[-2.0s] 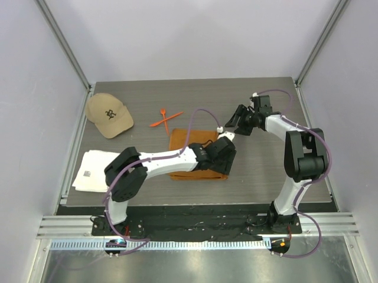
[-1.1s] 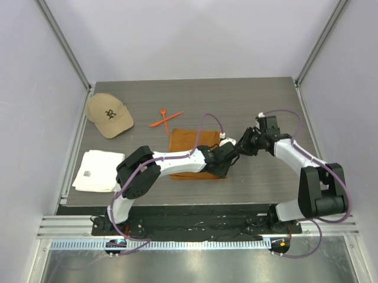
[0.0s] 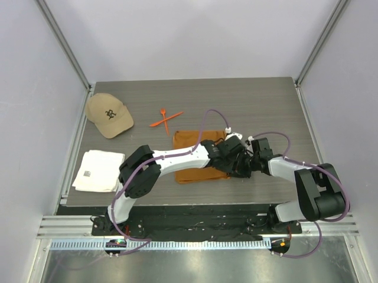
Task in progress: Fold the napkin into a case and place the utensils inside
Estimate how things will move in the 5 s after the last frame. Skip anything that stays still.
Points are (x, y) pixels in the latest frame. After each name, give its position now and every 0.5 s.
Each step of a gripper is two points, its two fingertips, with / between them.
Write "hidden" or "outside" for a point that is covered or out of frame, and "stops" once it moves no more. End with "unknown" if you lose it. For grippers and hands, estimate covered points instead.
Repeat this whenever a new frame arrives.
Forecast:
orange napkin: (201, 156) (203, 157) (203, 157) (203, 157) (203, 157) (203, 157) (203, 157) (204, 155) (209, 152) (215, 157) (221, 161)
robot's left gripper: (228, 170)/(229, 170) (231, 170)/(231, 170) (214, 158)/(221, 159) (189, 134)/(189, 134) (184, 135)/(189, 134) (167, 129)/(173, 127) (168, 142)/(172, 141) (181, 156)/(185, 155) (189, 158)/(193, 158) (198, 153)/(200, 153) (224, 173)/(229, 172)
robot's right gripper: (226, 174)/(226, 174) (233, 171)/(233, 171) (234, 169)/(234, 169) (225, 170)/(225, 170) (226, 172)/(226, 172) (210, 126)/(210, 126) (215, 164)/(215, 164) (229, 176)/(229, 176) (237, 152)/(237, 153) (235, 139)/(239, 141) (238, 154)/(242, 156)

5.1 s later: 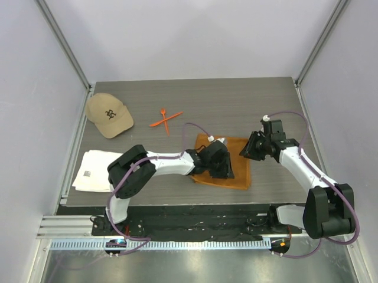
robot's left gripper: (226, 176)/(233, 175) (203, 159)/(213, 162) (192, 166)/(201, 168) (192, 175)/(199, 177) (194, 179)/(199, 180) (197, 182)/(197, 182) (195, 181)/(195, 181) (192, 182)/(196, 181) (194, 183)/(194, 183) (185, 181)/(190, 180) (188, 172)/(189, 171)
robot's right gripper: (240, 154)/(244, 156) (236, 161)/(239, 163) (233, 166)/(236, 167) (232, 166)/(236, 167) (231, 166)/(234, 167) (229, 167)/(233, 168) (226, 170)/(230, 171) (224, 171)/(228, 172) (228, 171)/(232, 172) (230, 168)/(234, 170) (245, 173)/(248, 174)

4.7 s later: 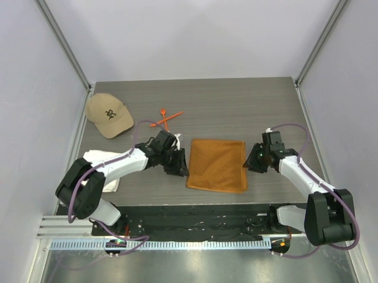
orange napkin: (217, 165) (215, 165) (211, 165) (209, 165) (209, 165) (210, 162) (207, 157) (206, 156) stops
robot's left gripper: (183, 174)/(188, 174) (192, 171)/(193, 171) (188, 176)/(189, 176) (188, 154)/(190, 154) (189, 142)/(190, 141) (188, 138)/(189, 138) (182, 135)/(183, 134) (173, 130)/(181, 129) (170, 164)/(179, 164) (151, 151)/(159, 146) (156, 150)/(163, 145)
robot's right gripper: (243, 166)/(248, 168) (246, 177)/(247, 177) (232, 174)/(233, 174) (244, 167)/(247, 168) (237, 147)/(239, 148) (233, 141)/(235, 142) (230, 135)/(232, 135) (229, 135)/(239, 138) (205, 164)/(218, 159) (207, 179)/(209, 161) (208, 183)/(204, 169)

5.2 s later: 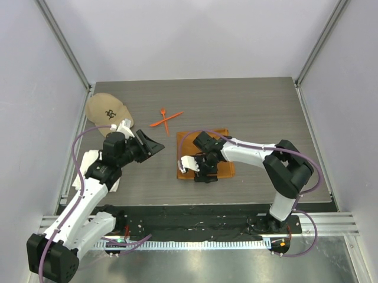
orange napkin: (204, 154) (201, 157) (198, 166) (199, 169) stops
robot's left gripper: (156, 150)/(163, 145) (154, 148)/(161, 144) (152, 155)/(160, 151) (156, 165)/(163, 161) (171, 166)/(180, 167) (183, 160)/(193, 165) (188, 165)/(196, 173) (186, 170)/(193, 176) (191, 170)/(191, 170) stops
robot's right gripper: (207, 183)/(203, 169) (199, 178)/(198, 175) (194, 187)/(194, 187) (192, 179)/(192, 179) (196, 174)/(196, 174) (196, 174)/(196, 174) (196, 173)/(196, 173) (196, 173)/(196, 173) (201, 173)/(202, 169) (201, 178)/(209, 162) (200, 189)/(210, 171)

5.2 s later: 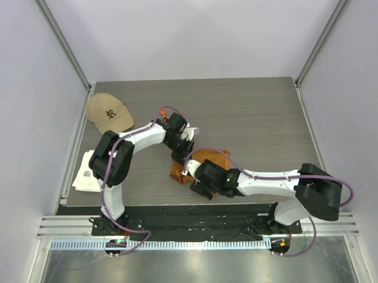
orange napkin: (201, 168) (201, 166) (201, 163) (201, 162) (201, 162) (201, 162) (202, 162) (202, 162) (202, 160) stops
robot's left gripper: (191, 169)/(191, 169) (191, 168)/(192, 168) (191, 164)/(192, 164) (190, 164)/(191, 163) (180, 154)/(191, 155) (178, 165)/(189, 167) (181, 164)/(182, 165) (179, 165)/(180, 165) (180, 163)/(180, 163) (181, 159)/(181, 159) (182, 158)/(183, 158)
robot's right gripper: (205, 189)/(214, 172) (216, 170)/(227, 155) (216, 163)/(228, 147) (213, 161)/(217, 157) (219, 161)/(220, 159) (219, 160)/(221, 159) (219, 160)/(221, 159) (212, 159)/(216, 155) (180, 172)/(180, 172) (179, 172)/(179, 172) (185, 171)/(185, 171)

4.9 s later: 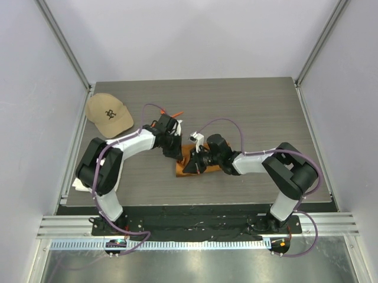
robot's left gripper: (182, 159)/(182, 159) (177, 152)/(187, 152) (181, 157)/(182, 157) (183, 163)/(183, 163) (184, 160)/(184, 160) (184, 160)/(184, 160) (177, 153)/(188, 153) (178, 157)/(185, 158) (181, 157)/(184, 157) stops
robot's right gripper: (183, 171)/(183, 171) (188, 168)/(188, 168) (187, 165)/(187, 165) (198, 154)/(209, 150) (224, 159)/(224, 159) (232, 168)/(232, 168) (226, 153)/(240, 153) (221, 148)/(228, 147) (223, 148)/(229, 147) (223, 149)/(225, 149) (230, 150)/(230, 150)

